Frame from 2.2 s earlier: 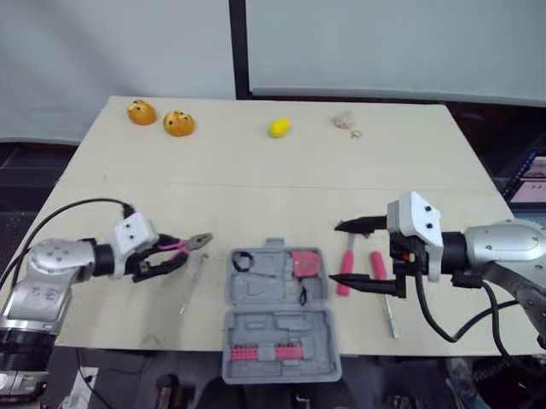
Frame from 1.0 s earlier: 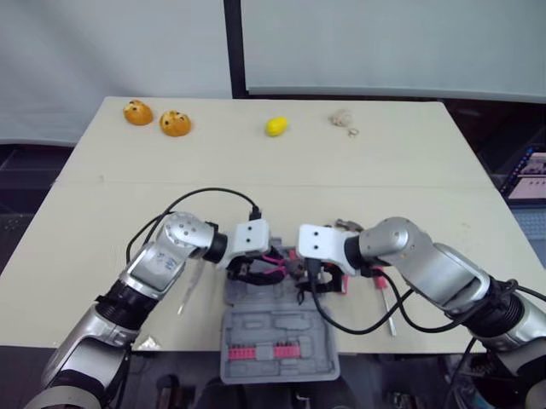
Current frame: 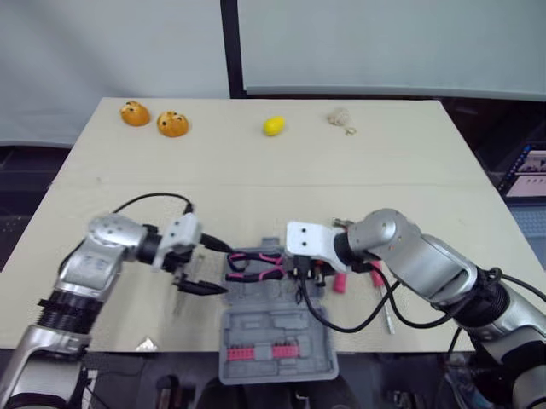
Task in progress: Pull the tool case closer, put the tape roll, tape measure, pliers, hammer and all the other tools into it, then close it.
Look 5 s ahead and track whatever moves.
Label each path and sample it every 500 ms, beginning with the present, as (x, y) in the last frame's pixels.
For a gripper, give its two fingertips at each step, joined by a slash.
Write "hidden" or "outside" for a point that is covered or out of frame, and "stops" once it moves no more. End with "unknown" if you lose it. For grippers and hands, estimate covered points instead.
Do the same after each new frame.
pink and black pliers: (263, 267) (261, 273) (259, 280) (259, 284) (259, 288) (259, 289) (259, 289) (262, 290) stops
left gripper: (234, 251)/(228, 291) (225, 255)/(219, 294) (216, 259)/(210, 298) (213, 260)/(207, 299) (215, 259)/(210, 297) (223, 256)/(217, 295) (225, 253)/(219, 293) (227, 251)/(222, 290) (216, 255)/(213, 293) (194, 263)/(193, 301) (172, 271)/(173, 309)
right gripper: (285, 265)/(285, 273) (283, 270)/(283, 278) (281, 276)/(281, 283) (280, 279)/(280, 287) (279, 280)/(279, 292) (268, 262)/(265, 281) (262, 264)/(259, 275) (264, 276)/(264, 280) (299, 276)/(297, 287) (354, 273)/(348, 296) (410, 270)/(399, 305)

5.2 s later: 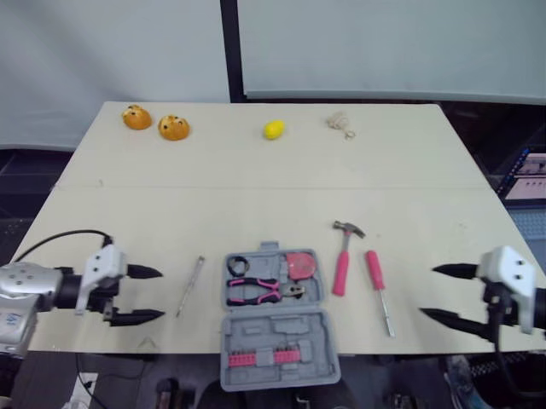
pink and black pliers: (264, 291) (265, 291) (267, 291) (268, 287) (270, 271) (271, 256) stops
grey tool case: (277, 318) (279, 317) (280, 317) (282, 312) (282, 294) (281, 279) stops
left gripper: (163, 274)/(165, 313) (186, 288)/(187, 315) (209, 302)/(209, 317) (228, 309)/(228, 314) (235, 287)/(233, 292) (241, 269)/(237, 272) (241, 264)/(238, 268) (241, 265)/(238, 268) (240, 268)/(236, 272) (161, 272)/(168, 299) (64, 279)/(88, 298)
right gripper: (432, 269)/(419, 308) (395, 281)/(387, 308) (358, 293)/(354, 307) (328, 300)/(328, 304) (324, 285)/(325, 288) (321, 272)/(323, 276) (320, 270)/(322, 273) (321, 269)/(323, 273) (326, 265)/(328, 268) (414, 264)/(398, 290) (525, 275)/(494, 299)

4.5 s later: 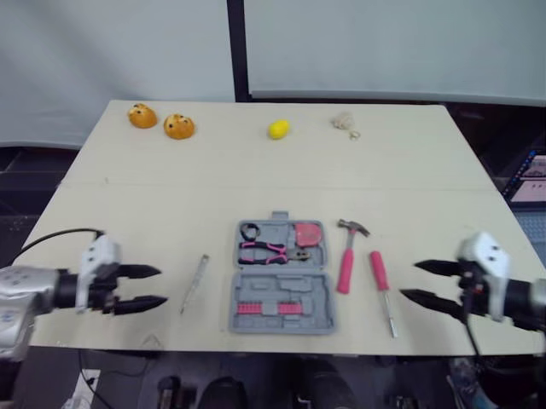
left gripper: (161, 272)/(168, 299) (64, 279)/(88, 298) (118, 276)/(145, 292) (171, 273)/(201, 285) (177, 275)/(205, 285) (189, 275)/(200, 278) (193, 282)/(205, 283) (185, 266)/(212, 266) (178, 261)/(190, 282) (188, 262)/(171, 298) (210, 270)/(182, 293)
right gripper: (414, 264)/(398, 290) (525, 275)/(494, 299) (447, 267)/(424, 300) (369, 258)/(354, 301) (340, 258)/(327, 302) (339, 259)/(324, 302) (339, 255)/(326, 297) (336, 256)/(323, 299) (331, 262)/(322, 306) (328, 275)/(321, 321) (328, 286)/(320, 334)

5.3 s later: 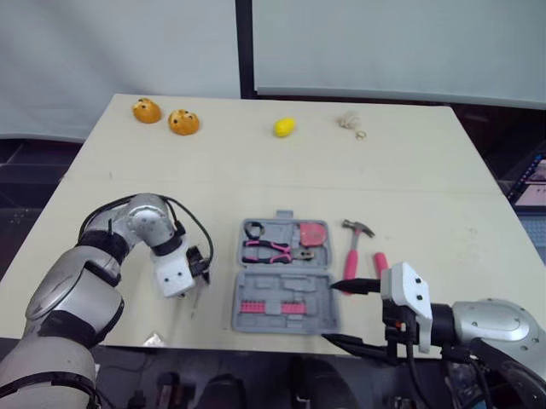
clear tester screwdriver: (200, 288) (198, 286) (200, 285) (200, 285) (199, 285) (195, 284) (181, 268) (171, 299) (189, 291) (200, 275) (205, 280)
left gripper: (209, 283)/(186, 296) (191, 274)/(183, 280) (181, 277)/(178, 287) (195, 275)/(182, 289) (207, 277)/(191, 287) (201, 281)/(191, 285) (188, 268)/(183, 273) (178, 296)/(177, 301) (196, 282)/(197, 287) (206, 267)/(206, 272) (159, 279)/(188, 287)
right gripper: (329, 286)/(321, 335) (329, 281)/(320, 331) (323, 276)/(316, 324) (323, 280)/(315, 329) (330, 280)/(318, 327) (337, 277)/(323, 323) (336, 272)/(323, 320) (343, 272)/(332, 318) (351, 280)/(339, 325) (351, 276)/(338, 320) (346, 276)/(334, 321)

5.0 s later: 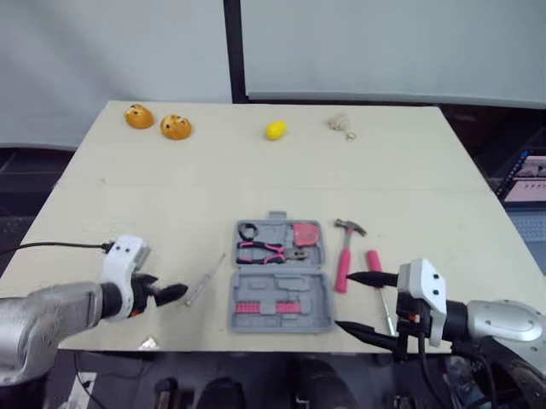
clear tester screwdriver: (205, 280) (210, 280) (209, 279) (207, 274) (203, 261) (219, 256) (264, 274) (275, 275) stops
left gripper: (159, 279)/(188, 287) (188, 275)/(212, 294) (198, 274)/(216, 289) (204, 268)/(216, 279) (204, 255)/(211, 265) (219, 252)/(221, 260) (259, 269)/(259, 275) (269, 270)/(269, 276) (268, 271)/(267, 279) (264, 267)/(261, 292) (276, 254)/(274, 280)
right gripper: (346, 276)/(334, 321) (346, 279)/(335, 324) (344, 279)/(334, 325) (347, 280)/(336, 326) (356, 283)/(345, 328) (366, 285)/(355, 329) (372, 294)/(361, 337) stops

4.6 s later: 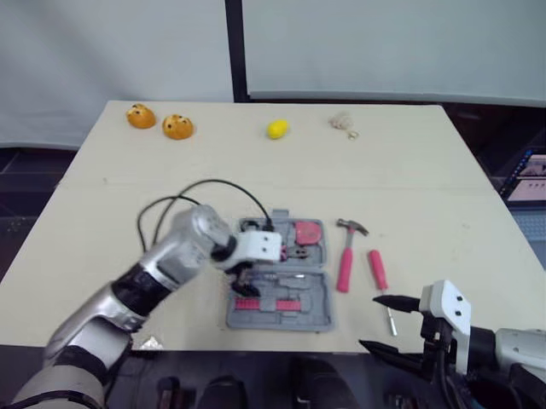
pink and black pliers: (272, 251) (272, 251) (275, 251) (273, 252) (270, 253) (269, 254) (269, 255) (264, 254) (259, 254) stops
grey tool case: (281, 273) (281, 273) (284, 273) (282, 274) (280, 275) (278, 275) (278, 277) (272, 275) (270, 275) stops
clear tester screwdriver: (273, 276) (273, 276) (276, 276) (273, 278) (271, 279) (269, 280) (269, 281) (264, 280) (260, 280) stops
pink-handled hammer: (348, 254) (348, 254) (350, 255) (348, 255) (346, 255) (344, 256) (344, 257) (339, 254) (335, 252) (335, 252) (340, 253)
left gripper: (263, 266)/(259, 294) (280, 251)/(277, 276) (270, 274)/(270, 278) (246, 263)/(250, 277) (222, 252)/(229, 276) (171, 251)/(184, 279) (141, 246)/(160, 272) (229, 222)/(233, 264) (245, 219)/(244, 264) (245, 216)/(246, 262) (248, 213)/(249, 260)
right gripper: (372, 299)/(358, 341) (374, 295)/(359, 337) (374, 291)/(359, 333) (400, 291)/(380, 328) (425, 290)/(400, 322) (470, 297)/(438, 320) (487, 285)/(453, 297) (367, 243)/(359, 246) (341, 227)/(329, 239) (340, 231)/(324, 237) (338, 233)/(322, 238)

